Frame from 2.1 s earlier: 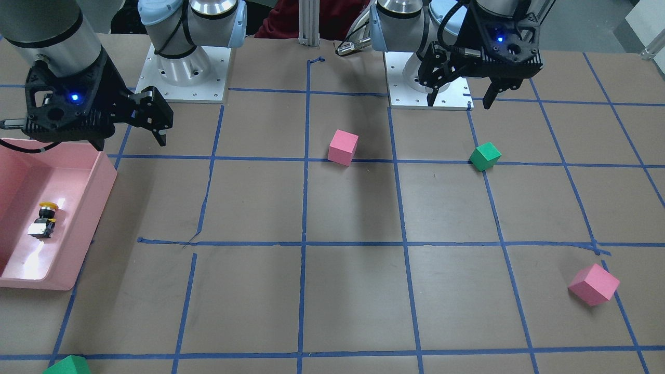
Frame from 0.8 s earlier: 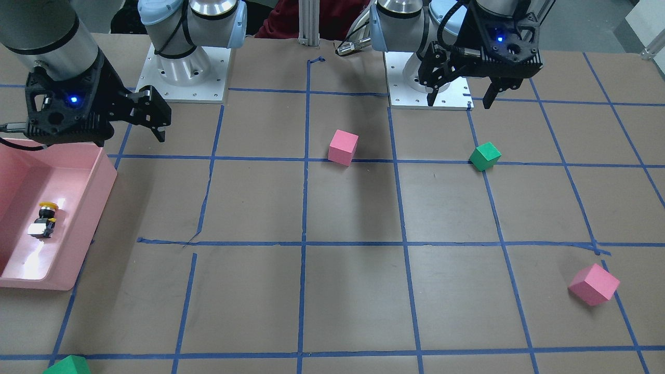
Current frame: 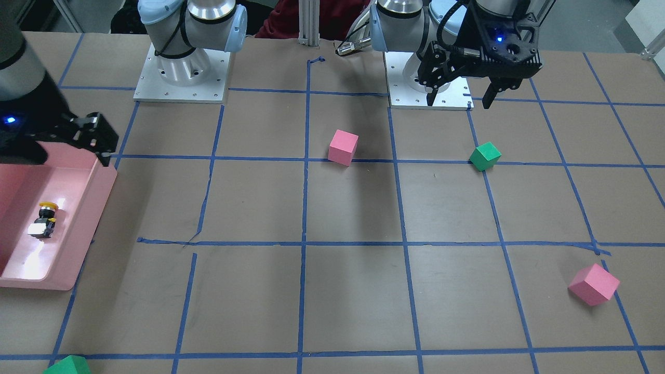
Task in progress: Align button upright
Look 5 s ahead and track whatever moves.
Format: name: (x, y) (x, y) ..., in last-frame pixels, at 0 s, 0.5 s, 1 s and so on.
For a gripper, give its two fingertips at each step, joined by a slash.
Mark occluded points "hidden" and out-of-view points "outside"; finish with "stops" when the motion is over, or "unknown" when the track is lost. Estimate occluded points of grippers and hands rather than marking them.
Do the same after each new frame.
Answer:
yellow-capped push button: (44, 220) (44, 220) (44, 220) (44, 220) (44, 220) (43, 220) (42, 219) (33, 216) (9, 211) (51, 223) (89, 235)
robot's right gripper: (107, 162)/(47, 161) (55, 202)/outside (43, 216)/outside (59, 221)/(15, 220) (63, 226)/(22, 224) (66, 227)/(28, 224) (62, 226)/(45, 225) (42, 225)/(23, 223) (19, 221)/outside (68, 230)/(45, 230) (172, 255)/(150, 254)

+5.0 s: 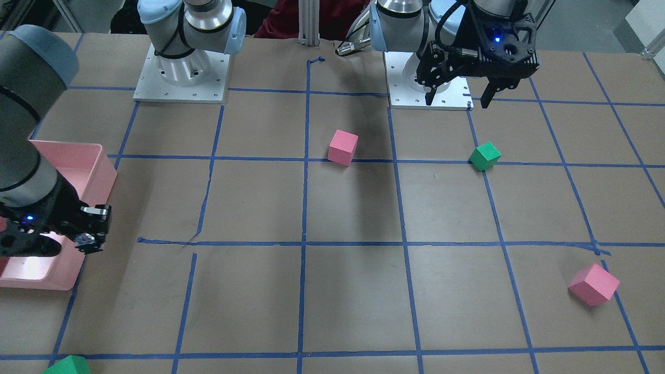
yellow-capped push button: (89, 235) hidden hidden hidden hidden hidden hidden (313, 280) stops
robot's right gripper: (164, 253)/(143, 252) (246, 281)/(226, 280) (297, 291)/(278, 290) (317, 285)/(299, 284) (323, 282)/(305, 280) (332, 279)/(295, 273) (309, 261)/(265, 259) (216, 205)/(165, 201) (181, 150)/(126, 148) (177, 133)/(121, 131) (178, 136)/(124, 133)

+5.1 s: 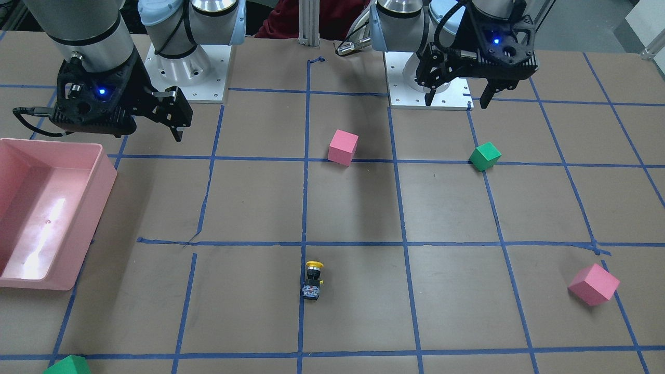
yellow-capped push button: (313, 280) (313, 280) (313, 280) (313, 280) (313, 280) (313, 280) (313, 280) (313, 280) (311, 280) (308, 273) (306, 256)
robot's left gripper: (478, 103)/(428, 102) (473, 114)/(424, 113) (445, 149)/(398, 149) (408, 202)/(365, 201) (380, 245)/(340, 243) (348, 275)/(310, 274) (339, 274)/(303, 272) (329, 269)/(297, 268) (326, 271)/(300, 270) (319, 276)/(301, 275) (320, 270)/(301, 271)

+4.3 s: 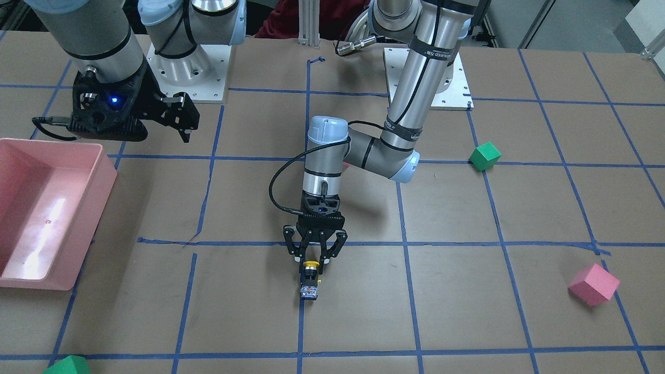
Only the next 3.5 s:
yellow-capped push button: (310, 280) (307, 263) (305, 246) (303, 238) stops
robot's left gripper: (320, 273)/(303, 272) (319, 279)/(300, 279) (319, 245)/(300, 248) (304, 218)/(289, 226) (308, 226)/(295, 236) (304, 224)/(291, 235) (311, 221)/(291, 238) (355, 206)/(321, 228)

